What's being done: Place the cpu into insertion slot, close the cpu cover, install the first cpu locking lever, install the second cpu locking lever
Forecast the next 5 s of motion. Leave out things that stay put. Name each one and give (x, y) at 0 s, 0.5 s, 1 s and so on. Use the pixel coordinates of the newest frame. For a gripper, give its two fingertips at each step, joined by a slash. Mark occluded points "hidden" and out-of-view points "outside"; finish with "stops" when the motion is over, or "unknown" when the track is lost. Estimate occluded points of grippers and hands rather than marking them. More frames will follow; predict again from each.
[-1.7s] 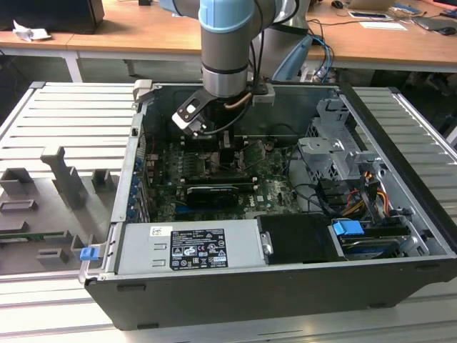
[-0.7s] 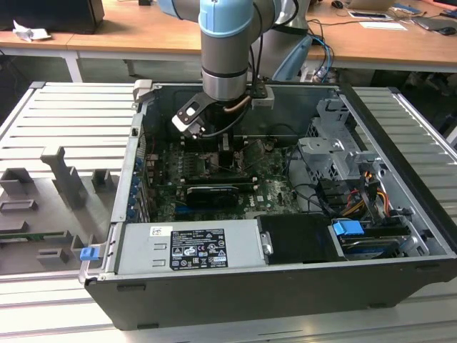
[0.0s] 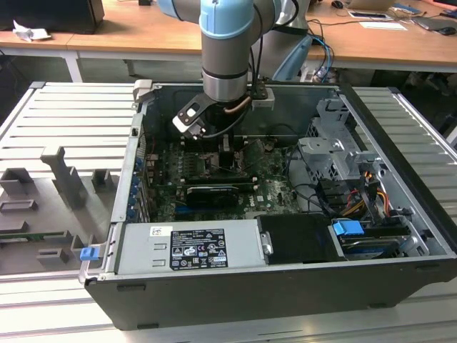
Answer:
gripper: (225, 173)/(223, 158) (225, 173)/(223, 158) (225, 173)/(223, 158) (225, 174)/(223, 157) (225, 173)/(223, 159) (225, 173)/(223, 157) (225, 171)/(223, 155) (223, 166)/(223, 160) (223, 162)/(223, 162) stops

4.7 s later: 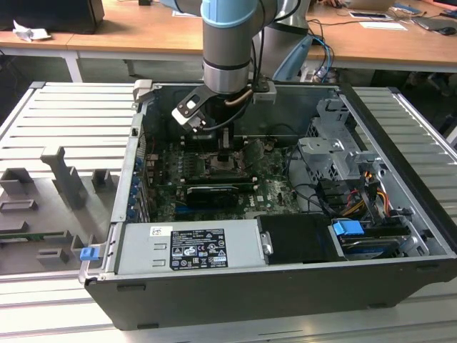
gripper: (223, 161)/(223, 161) (223, 161)/(223, 161) (226, 160)/(226, 160) (227, 156)/(227, 156) (227, 149)/(227, 149) (228, 145)/(228, 145) (231, 145)/(231, 145) (231, 145)/(231, 145) (232, 145)/(232, 145) (234, 145)/(234, 145) (235, 143)/(235, 143)

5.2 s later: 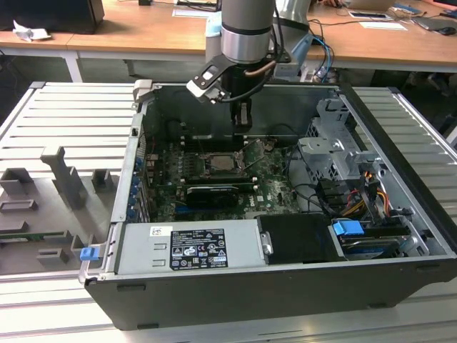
gripper: (237, 143)/(237, 143) (242, 143)/(242, 143) (243, 141)/(243, 141) (245, 139)/(245, 138) (251, 140)/(251, 139) (255, 141)/(255, 140) (258, 142)/(258, 141) (263, 143)/(263, 143) (266, 144)/(266, 143) (268, 144)/(268, 144) (270, 145)/(270, 145)

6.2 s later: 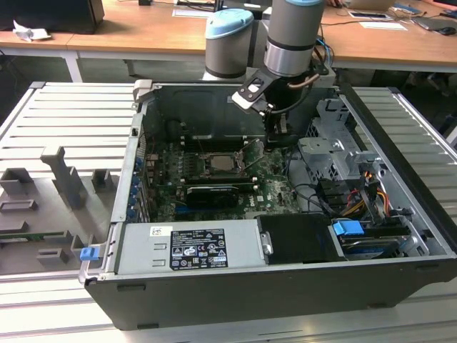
metal CPU socket cover: (252, 154) (251, 154) (250, 154) (250, 153) (249, 153) (247, 153) (246, 152) (244, 152) (242, 152) (239, 152) (236, 152)
gripper: (269, 149)/(269, 149) (267, 149)/(267, 149) (266, 149)/(266, 149) (266, 149)/(266, 149) (264, 149)/(264, 149) (261, 149)/(261, 149) (259, 149)/(259, 149) (257, 149)/(257, 149) (255, 149)/(254, 149) (252, 149)/(252, 149) (249, 149)/(249, 149)

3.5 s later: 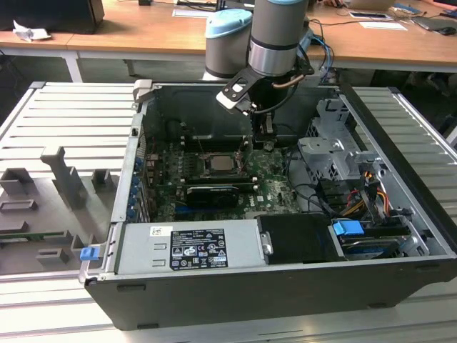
metal CPU socket cover: (244, 152) (242, 152) (239, 152) (236, 152) (233, 152) (230, 156) (226, 160) (223, 164) stops
gripper: (257, 149)/(257, 149) (255, 149)/(254, 149) (252, 149)/(252, 149) (249, 149)/(249, 149) (243, 149)/(243, 149) (237, 152)/(237, 152) (232, 153)/(232, 153) (226, 153)/(226, 153) (223, 153)/(223, 153) stops

